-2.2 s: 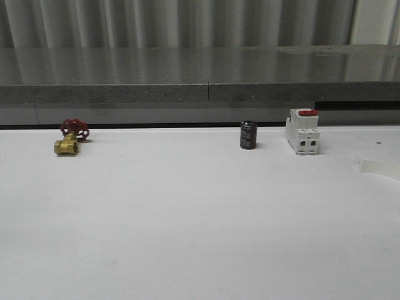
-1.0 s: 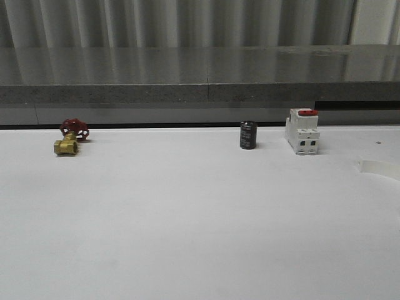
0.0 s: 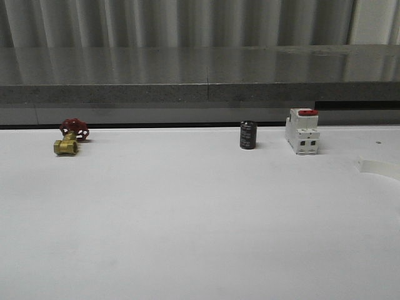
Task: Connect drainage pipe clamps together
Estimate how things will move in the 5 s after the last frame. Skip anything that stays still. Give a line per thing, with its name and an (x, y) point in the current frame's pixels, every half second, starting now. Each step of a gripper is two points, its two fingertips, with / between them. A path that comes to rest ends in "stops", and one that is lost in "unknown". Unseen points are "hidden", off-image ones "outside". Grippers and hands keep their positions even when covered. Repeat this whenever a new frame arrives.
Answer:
white half-ring pipe clamp: hidden hidden hidden hidden hidden hidden (3, 120) (81, 140) (130, 171) (144, 185) (144, 187)
robot's left gripper: outside outside outside outside outside outside outside (50, 143)/(60, 142) (115, 183)/(125, 182) (119, 191)/(129, 190) (102, 196)/(146, 190)

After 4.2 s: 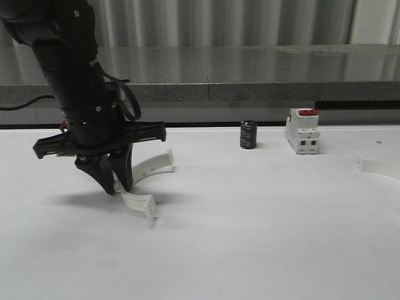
robot's left gripper: (119, 192)/(129, 190) (118, 192)/(131, 190) (100, 191)/(148, 185) (76, 86)/(125, 82) outside outside outside outside stops

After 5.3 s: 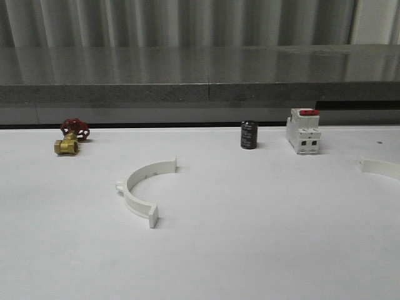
white half-ring pipe clamp: (389, 176) (389, 176) (388, 176) (388, 176) (361, 165) (291, 146) (241, 164) (207, 179) (195, 190) (185, 190) (185, 190)
robot's right gripper: outside outside outside outside outside (306, 145)/(322, 147) (242, 163)/(257, 165) (222, 177)/(237, 179) (212, 190)/(226, 192) (200, 192)/(214, 195) (190, 189)/(219, 196)

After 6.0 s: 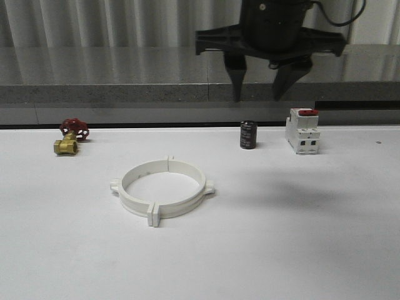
robot's right gripper: (241, 96)/(275, 97) outside outside outside outside outside outside outside stops

